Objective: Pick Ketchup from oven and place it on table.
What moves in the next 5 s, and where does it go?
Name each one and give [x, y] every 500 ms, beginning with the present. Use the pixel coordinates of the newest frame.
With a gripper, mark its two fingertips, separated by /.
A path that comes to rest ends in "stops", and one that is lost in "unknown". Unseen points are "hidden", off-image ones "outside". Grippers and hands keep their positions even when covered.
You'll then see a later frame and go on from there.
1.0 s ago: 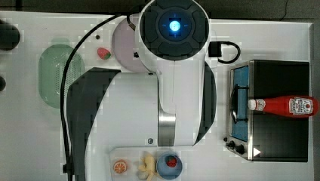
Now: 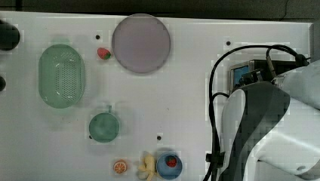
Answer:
red ketchup bottle: hidden hidden [286, 107] [285, 107] [285, 108] [286, 98] [231, 60] hidden [163, 104] hidden hidden
gripper: [258, 117]/[246, 87] [301, 118]/[295, 89] [307, 118]/[304, 90] [294, 119]/[294, 93] [301, 119]/[302, 101] [310, 106]/[309, 83] [247, 62]/[238, 38] [165, 72]/[151, 57] [172, 104]/[161, 92] [179, 108]/[169, 95] [173, 98]/[159, 81]

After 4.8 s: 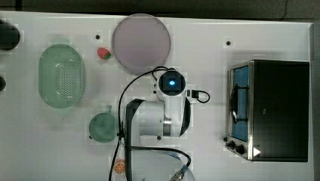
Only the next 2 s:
gripper: [175, 106]/[161, 91] [180, 94]/[165, 75] [191, 61]/[168, 27] [186, 74]/[167, 48] [185, 72]/[164, 45]

